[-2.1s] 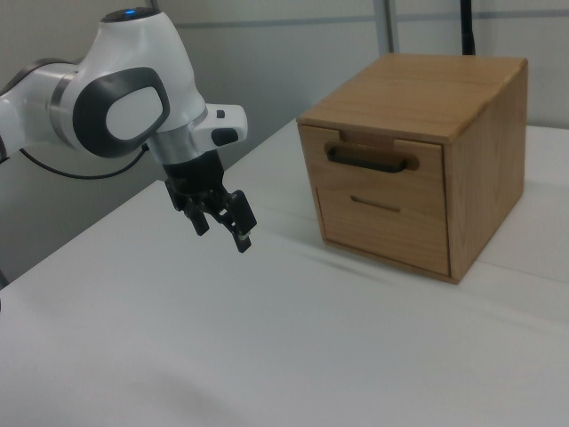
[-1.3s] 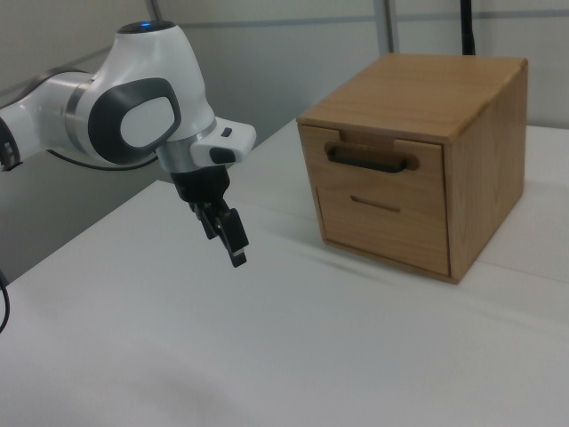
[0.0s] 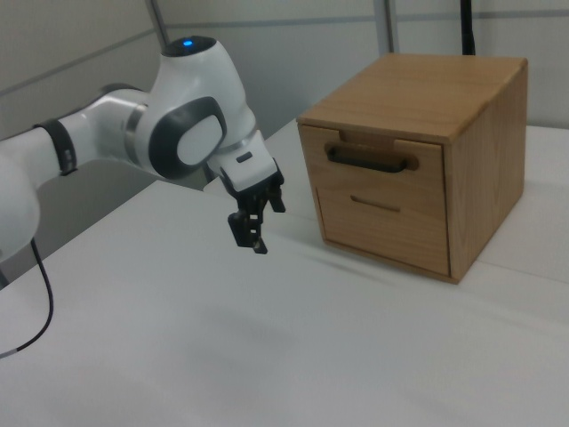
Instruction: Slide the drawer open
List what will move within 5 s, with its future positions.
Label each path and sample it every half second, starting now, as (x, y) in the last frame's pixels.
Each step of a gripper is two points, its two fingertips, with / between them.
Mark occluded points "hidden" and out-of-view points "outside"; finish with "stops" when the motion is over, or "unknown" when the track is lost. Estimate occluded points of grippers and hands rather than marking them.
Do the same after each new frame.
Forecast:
wooden drawer with black handle: (375, 169) (375, 169) (375, 169) (375, 169) (375, 169) (375, 169) (371, 177) (363, 188) (355, 198) (347, 207) (340, 215)
gripper: (265, 251)/(283, 213) (321, 219)/(334, 175) (358, 189)/(363, 142) (367, 186)/(373, 148) (365, 171)/(367, 157) (362, 168)/(364, 160) (353, 176)/(355, 168) (331, 198)/(333, 190) (319, 212)/(323, 205) (302, 238)/(307, 231) (281, 247)/(286, 240)

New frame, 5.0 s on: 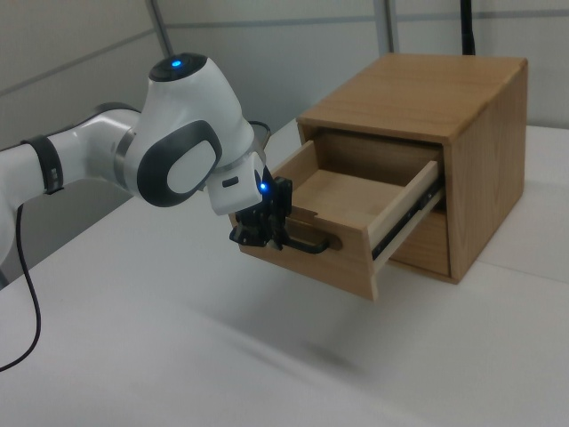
gripper: (280, 247)/(285, 240) (272, 244)/(286, 227) (242, 261)/(270, 225) (236, 274)/(234, 238) (269, 277)/(237, 258) (265, 274)/(230, 258) (262, 272)/(224, 259) (262, 274)/(224, 261) (259, 272)/(221, 259) stops

